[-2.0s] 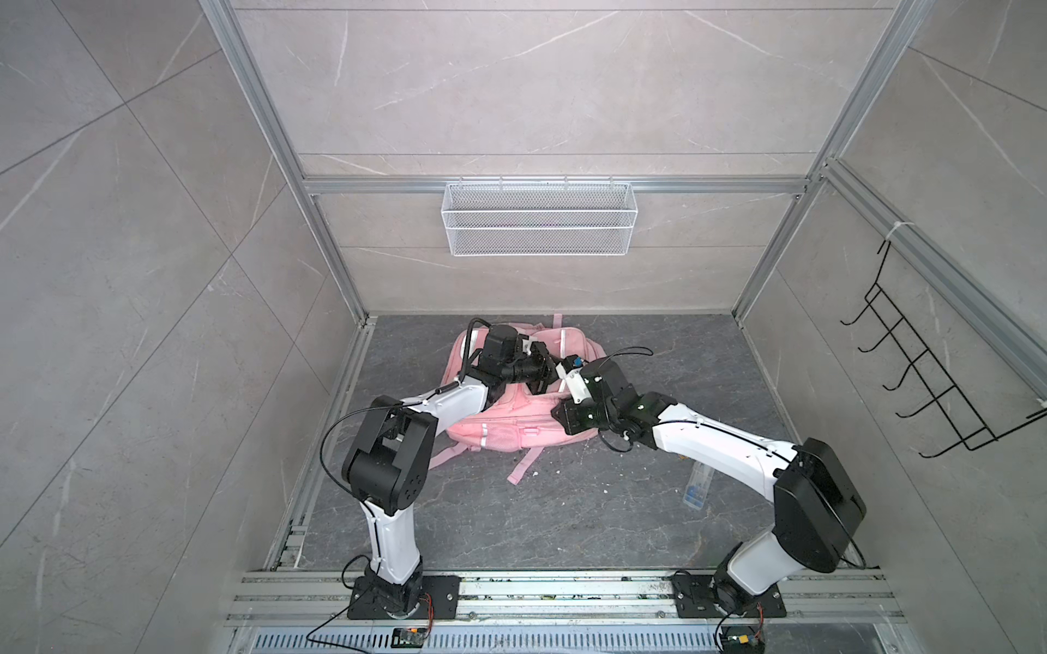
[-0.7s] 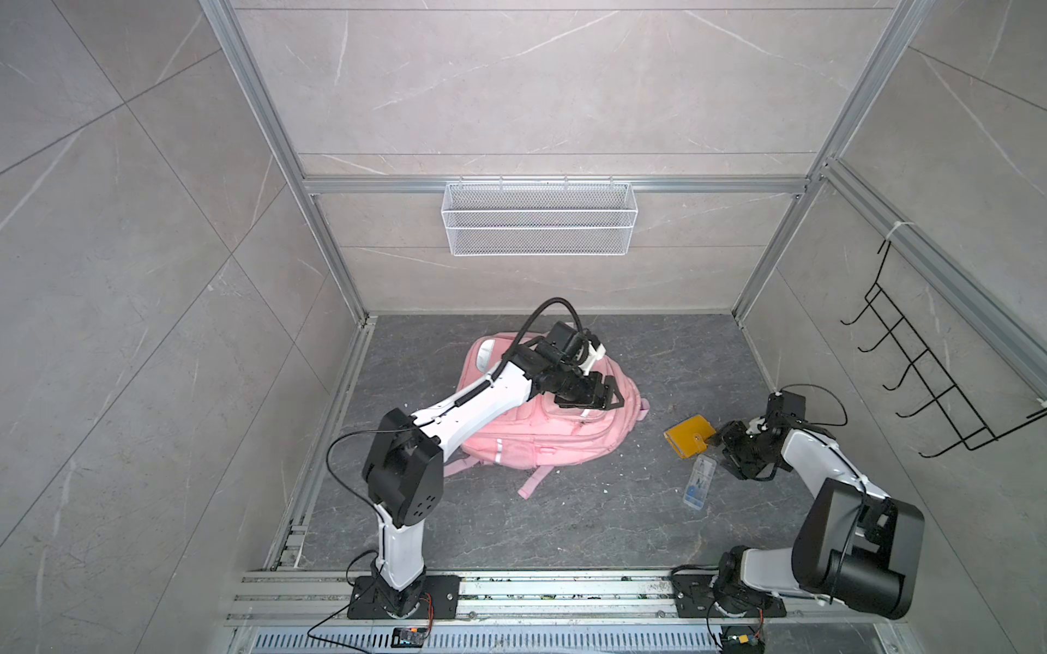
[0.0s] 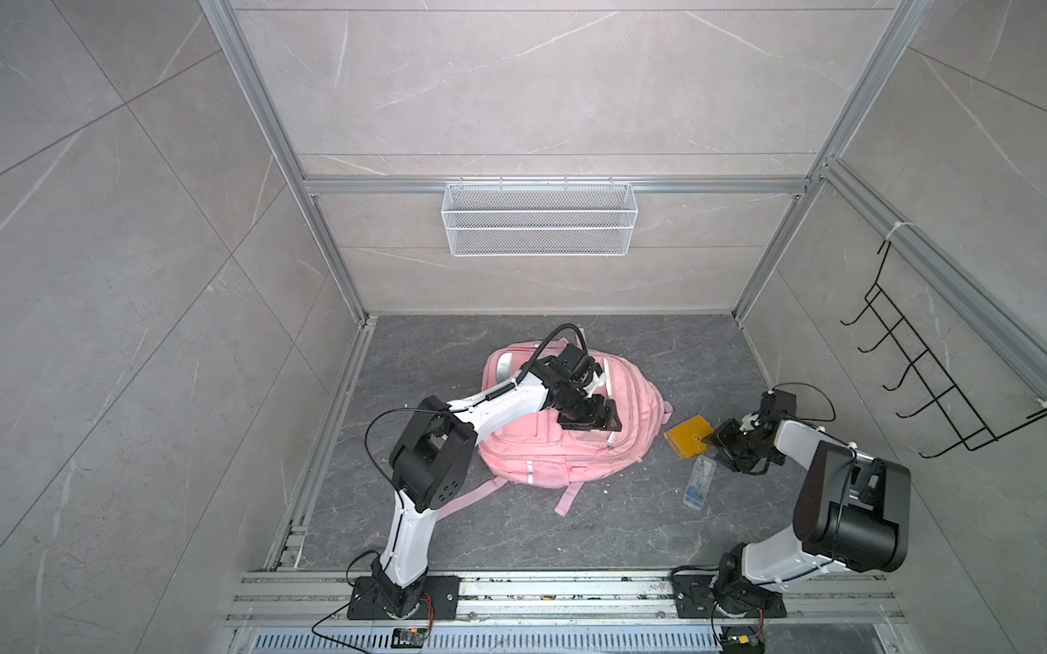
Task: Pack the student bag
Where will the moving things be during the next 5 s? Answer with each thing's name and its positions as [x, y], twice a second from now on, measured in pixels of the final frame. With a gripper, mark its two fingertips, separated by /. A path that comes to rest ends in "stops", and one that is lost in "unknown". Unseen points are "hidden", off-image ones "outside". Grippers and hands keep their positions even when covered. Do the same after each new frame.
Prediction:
pink backpack: [571, 415] [541, 416] [523, 417] stops
yellow wallet: [690, 435] [690, 435] [690, 435] [685, 432] [677, 430] [673, 431] [669, 431] [651, 407] [608, 347] [590, 337] [586, 338]
robot's left gripper: [592, 425]/[620, 425] [533, 432]/[558, 427] [538, 381]/[566, 383] [624, 392]/[651, 394] [637, 415]/[662, 414] [648, 428]/[669, 425] [659, 431]/[672, 428] [662, 429]/[664, 428] [614, 353]/[616, 352] [583, 345]/[584, 344] [574, 345]/[576, 345]
robot's right gripper: [703, 441]/[715, 457] [702, 438]/[714, 452] [704, 435]/[715, 448] [704, 434]/[709, 440] [690, 428]/[694, 431] [680, 427]/[683, 430] [678, 427]/[681, 430] [674, 425]/[681, 432] [664, 358]/[683, 383] [593, 327]/[602, 348] [579, 331]/[583, 340]

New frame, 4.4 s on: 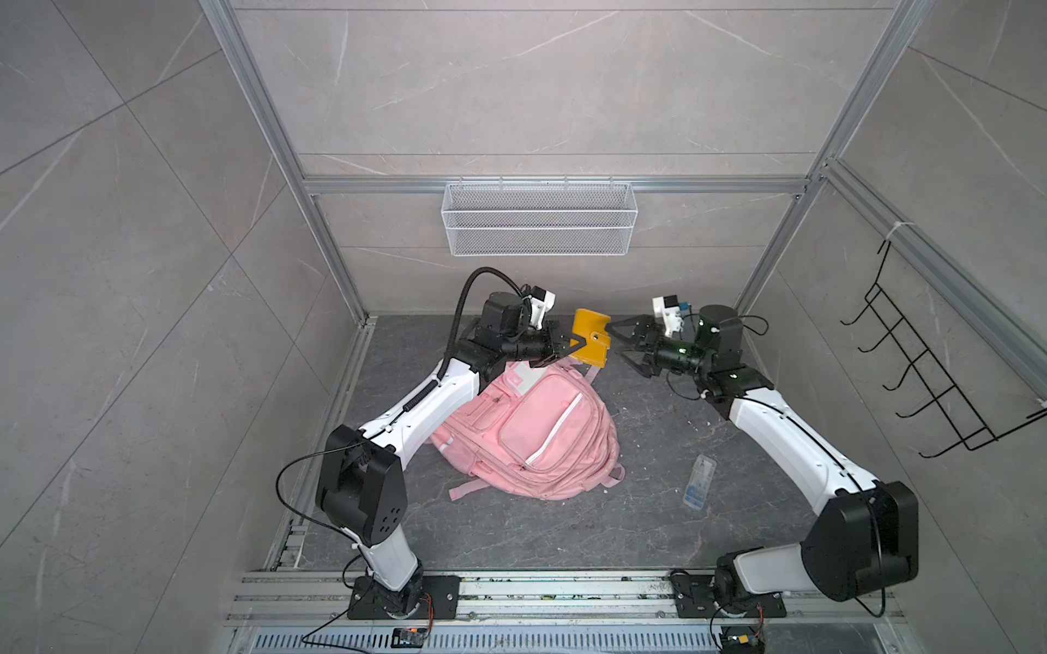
yellow wallet: [591, 337] [587, 338] [583, 339] [588, 355] [605, 393] [624, 441] [621, 437] [604, 412] [587, 392] hidden [563, 381]
robot's left gripper: [584, 342]/[586, 341] [577, 345]/[578, 344] [573, 347]/[575, 346] [570, 353]/[574, 350] [543, 405]/[560, 404] [561, 436]/[572, 438] [568, 431]/[568, 431] [570, 386]/[570, 386] [576, 374]/[576, 374] [572, 363]/[572, 363] [545, 363]/[545, 363]
robot's right gripper: [606, 328]/[615, 349] [579, 331]/[584, 342] [579, 331]/[583, 340] [582, 336]/[584, 340] [607, 391]/[611, 394] [624, 430]/[628, 433] [622, 430]/[626, 434] [601, 398]/[604, 401] [574, 378]/[576, 381] [557, 367]/[564, 376] [557, 360]/[576, 374]

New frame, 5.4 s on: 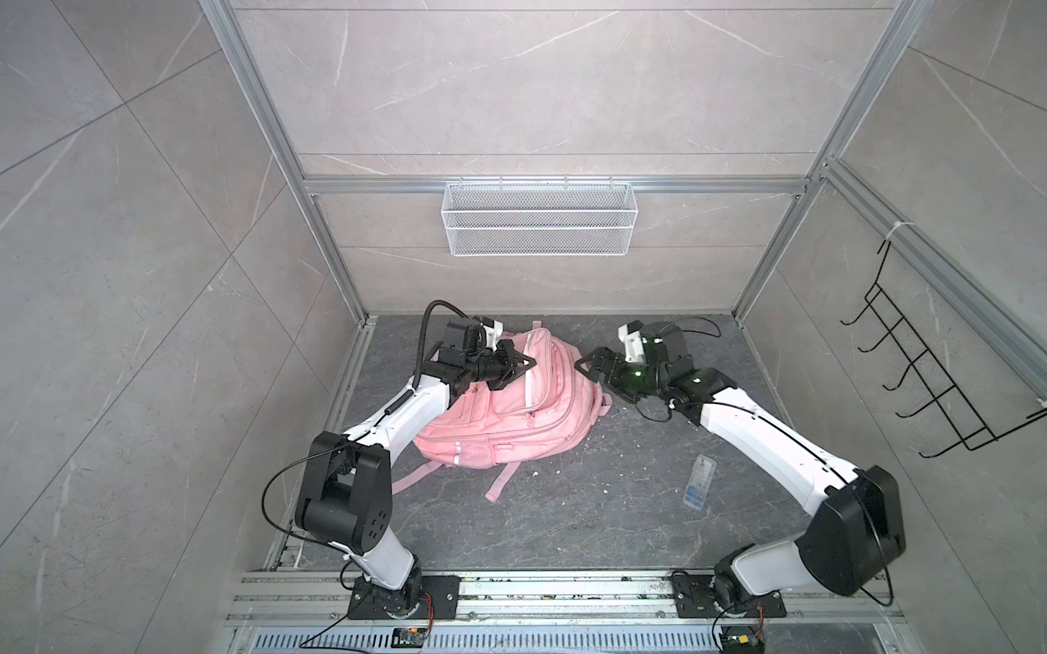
clear plastic case with blue label: [699, 482] [699, 482] [699, 482] [699, 483] [699, 481] [679, 441] [639, 397] [598, 377] [591, 375] [572, 344] [569, 333]
robot's left gripper: [535, 361]/[535, 361] [535, 379]/[544, 374] [583, 405]/[609, 407] [593, 416]/[618, 419] [587, 416]/[612, 420] [591, 412]/[621, 417] [588, 395]/[616, 393] [582, 398]/[598, 395] [584, 396]/[589, 395] [567, 374]/[570, 372] [562, 368]/[564, 367]
robot's right gripper: [576, 365]/[603, 381] [671, 406]/[705, 433] [690, 454]/[727, 485] [684, 468]/[717, 497] [691, 472]/[708, 488] [681, 456]/[694, 469] [622, 372]/[633, 383] [592, 370]/[602, 381] [587, 368]/[597, 379] [578, 347]/[588, 368] [568, 327]/[568, 336]

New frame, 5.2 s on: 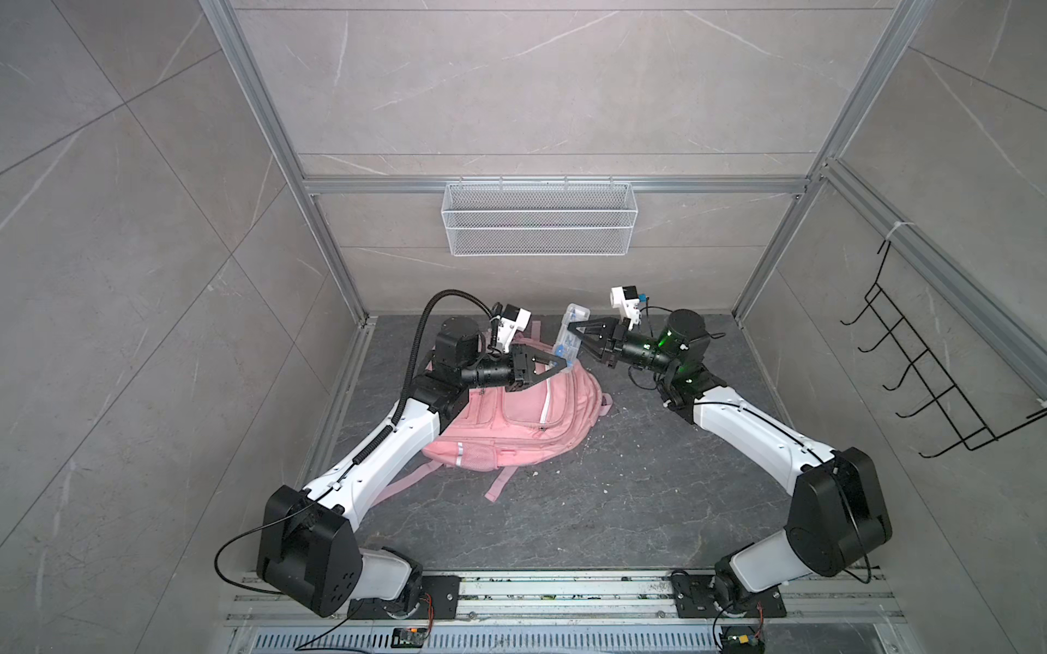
clear plastic case with blue label: [569, 332] [587, 347] [603, 364] [607, 380] [598, 381] [586, 379] hidden hidden hidden hidden hidden
robot's left gripper: [562, 368]/[564, 366] [541, 374]/[555, 365] [540, 387]/[552, 379] [560, 389]/[563, 388] [549, 379]/[549, 379] [538, 374]/[538, 374] [538, 372]/[538, 372] [536, 371]/[536, 371] [532, 372]/[532, 372] [546, 388]/[546, 388] [539, 401]/[554, 393]
robot's right gripper: [568, 327]/[568, 332] [582, 332]/[585, 335] [601, 356]/[605, 359] [604, 371]/[608, 374] [603, 377]/[608, 381] [560, 368]/[564, 371] [530, 373]/[535, 378] [535, 367]/[552, 377] [564, 371]/[585, 380] [575, 378]/[604, 386] [575, 378]/[604, 386]

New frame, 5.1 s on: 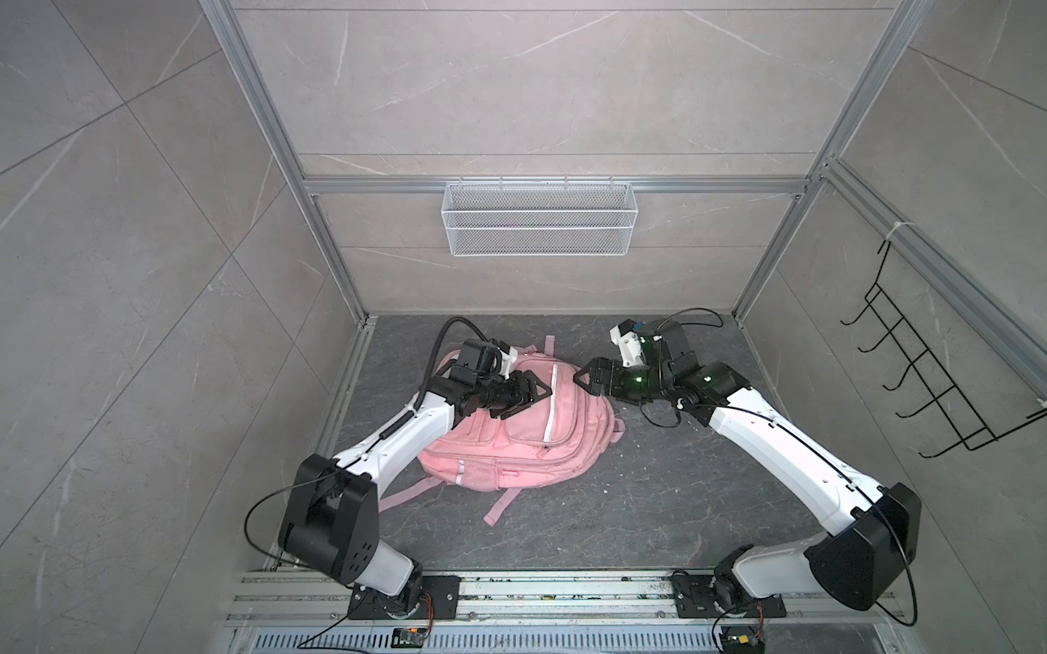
robot's left gripper: [532, 402]/[550, 391] [503, 427]/[524, 414] [514, 424]/[522, 418] [521, 418]/[522, 417] [526, 406]/[526, 406] [527, 405]/[527, 404] [528, 404]/[528, 404] [522, 410]/[522, 410] [519, 411]/[519, 411] [493, 428]/[522, 414] [490, 492]/[514, 471]
robot's right gripper: [574, 379]/[604, 387] [569, 385]/[603, 393] [570, 399]/[605, 407] [551, 455]/[580, 448] [546, 453]/[567, 450] [555, 442]/[564, 442] [566, 441]/[569, 441] [584, 434]/[586, 434] [585, 432]/[587, 431] [583, 440]/[585, 439] [560, 460]/[562, 458]

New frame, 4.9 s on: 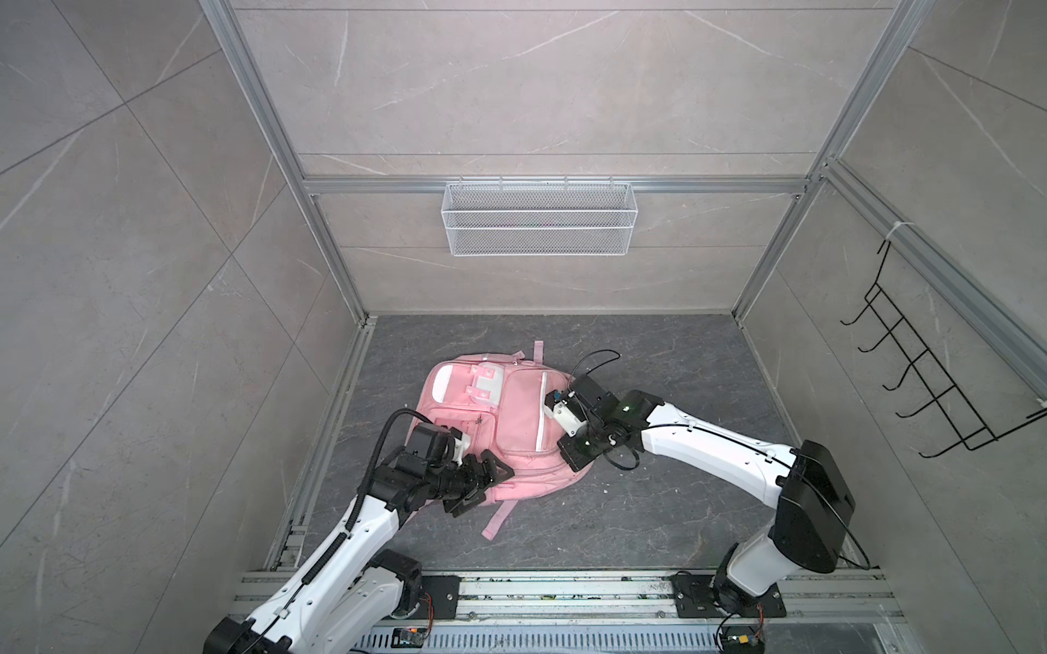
pink backpack: [502, 427] [515, 416] stops
robot's left gripper: [487, 494]/[512, 473] [488, 467]/[505, 451] [473, 430]/[494, 412] [491, 457]/[504, 443] [519, 451]/[528, 442] [522, 445]/[523, 444] [507, 442]/[508, 441] stops
robot's right gripper: [563, 456]/[565, 455] [555, 465]/[557, 464] [545, 471]/[548, 470] [538, 473]/[541, 471] [538, 472]/[540, 471] [542, 470]/[544, 468] [577, 441]/[579, 440] [591, 426]/[593, 425] [588, 406]/[590, 404] [586, 403]/[588, 401] [582, 398]/[588, 392]

